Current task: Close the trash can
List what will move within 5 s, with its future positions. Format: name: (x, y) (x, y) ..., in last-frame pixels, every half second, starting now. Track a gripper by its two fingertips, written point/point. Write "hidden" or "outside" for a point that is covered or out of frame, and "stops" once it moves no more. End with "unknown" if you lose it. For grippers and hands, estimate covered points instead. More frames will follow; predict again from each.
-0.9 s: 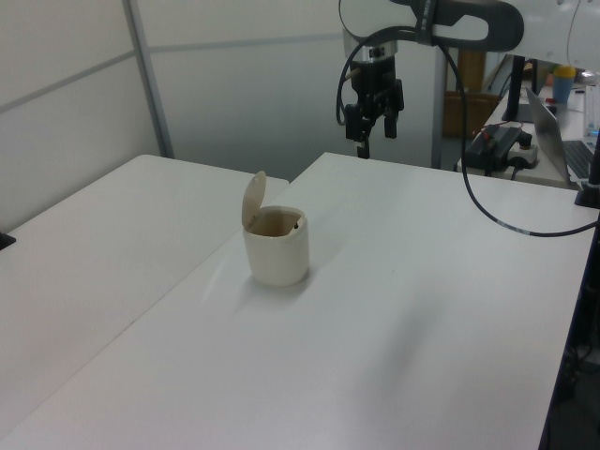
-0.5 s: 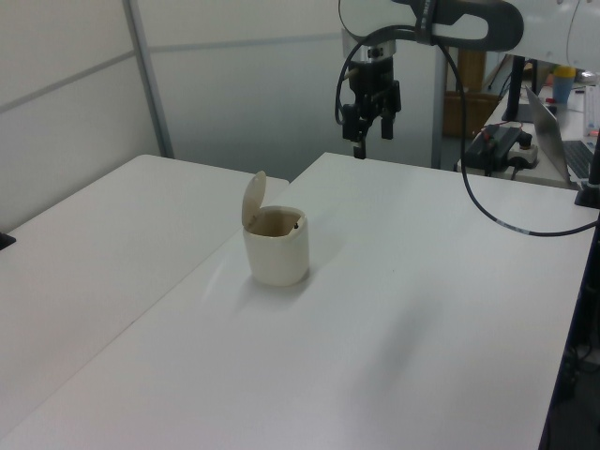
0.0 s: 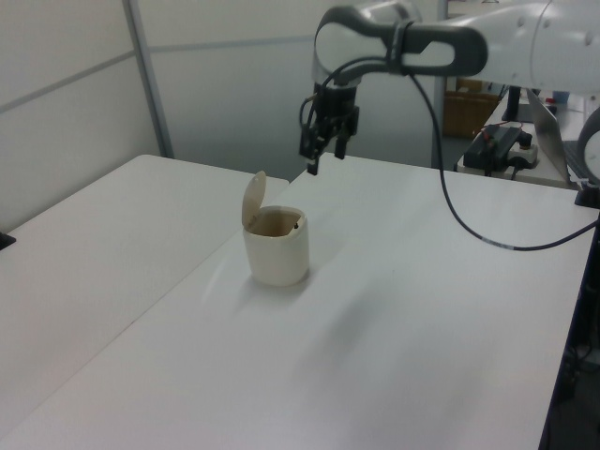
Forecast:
cream trash can lid: (254, 200) (254, 200) (254, 200) (254, 200) (254, 200) (262, 202) (271, 215) (275, 222) stops
gripper: (338, 159)/(312, 173) (304, 142)/(277, 155) (277, 149)/(250, 162) (257, 160)/(241, 168) (249, 172)/(248, 172) (262, 192)/(262, 192) (276, 215)/(276, 215) (282, 224)/(282, 224) (282, 224)/(282, 225) (280, 194)/(269, 201) (329, 178)/(304, 195)

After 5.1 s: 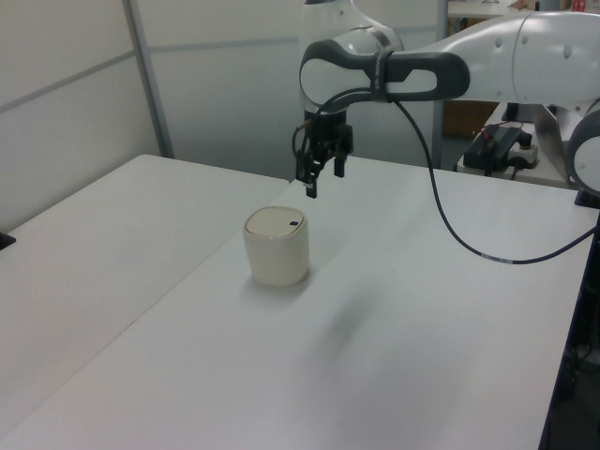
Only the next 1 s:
gripper: (339, 177)/(313, 196) (359, 174)/(333, 193) (368, 161)/(342, 180)

